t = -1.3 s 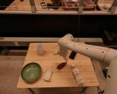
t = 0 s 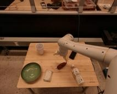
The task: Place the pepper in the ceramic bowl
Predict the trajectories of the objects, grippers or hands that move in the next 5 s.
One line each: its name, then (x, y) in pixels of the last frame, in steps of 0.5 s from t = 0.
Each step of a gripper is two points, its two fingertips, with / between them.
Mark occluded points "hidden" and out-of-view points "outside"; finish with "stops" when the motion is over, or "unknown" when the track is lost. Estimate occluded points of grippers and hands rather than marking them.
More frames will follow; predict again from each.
dark red pepper: (62, 66) (62, 66) (62, 66) (62, 66) (62, 66) (62, 66) (62, 66) (61, 66) (61, 66) (58, 65) (49, 61)
robot's right gripper: (66, 60)/(54, 55) (66, 60)/(54, 55) (66, 60)/(54, 55) (66, 62)/(56, 56) (65, 64)/(57, 56) (65, 66)/(57, 57) (67, 71)/(58, 62) (65, 69)/(57, 62) (64, 68)/(56, 63) (59, 66)/(57, 64) (49, 61)/(48, 61)

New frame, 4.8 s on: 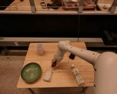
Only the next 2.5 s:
dark red pepper: (55, 63) (40, 59) (32, 65) (32, 68) (31, 70) (31, 72)
robot's right gripper: (54, 64)/(54, 63) (40, 59)/(39, 58) (30, 65)/(30, 65) (32, 71)/(28, 70) (35, 72)/(23, 72) (36, 71)/(23, 71)

